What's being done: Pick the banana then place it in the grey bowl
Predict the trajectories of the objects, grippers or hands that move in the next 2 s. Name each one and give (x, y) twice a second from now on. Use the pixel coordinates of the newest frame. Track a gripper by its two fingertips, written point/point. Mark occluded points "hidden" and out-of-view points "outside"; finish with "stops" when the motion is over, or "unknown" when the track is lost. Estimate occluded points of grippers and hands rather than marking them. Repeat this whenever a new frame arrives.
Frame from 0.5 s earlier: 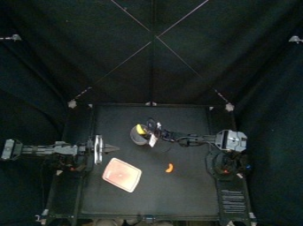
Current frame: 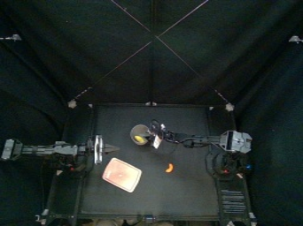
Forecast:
right gripper: (145, 132)/(143, 137) (152, 138)/(151, 144) (159, 145)/(158, 151) (160, 146)/(160, 152) (160, 146)/(160, 152)

